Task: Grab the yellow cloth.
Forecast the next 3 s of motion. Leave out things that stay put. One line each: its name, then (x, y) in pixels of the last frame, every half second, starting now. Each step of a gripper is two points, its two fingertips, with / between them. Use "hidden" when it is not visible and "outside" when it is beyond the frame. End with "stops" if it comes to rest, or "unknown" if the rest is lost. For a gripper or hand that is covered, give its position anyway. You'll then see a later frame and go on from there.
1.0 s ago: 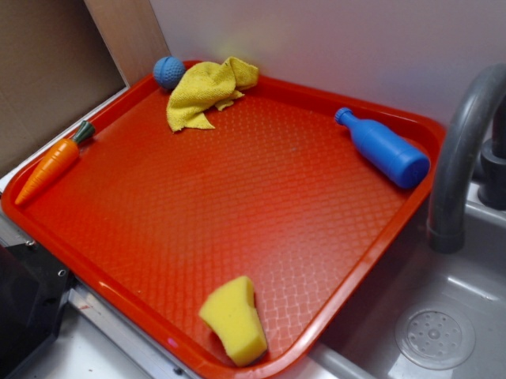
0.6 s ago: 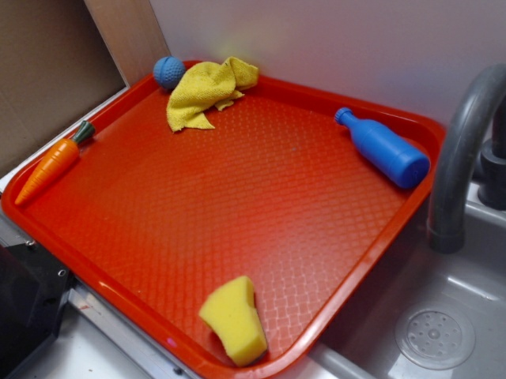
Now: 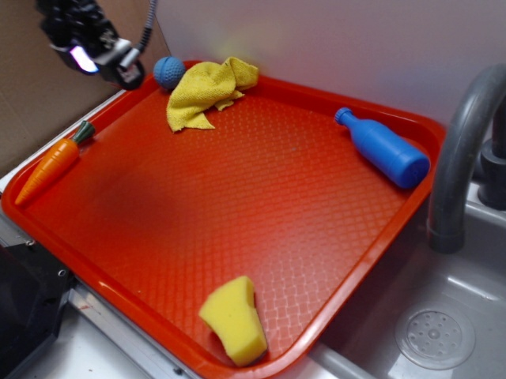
yellow cloth: (208, 89) (208, 89) (208, 89) (208, 89) (215, 87) (203, 95) (184, 77)
black robot gripper: (85, 70)/(132, 84) (120, 66)/(166, 71) (130, 79)/(172, 85) (156, 105)/(205, 116) (186, 94)/(229, 111) (182, 106)/(208, 118) (166, 86)/(187, 96)

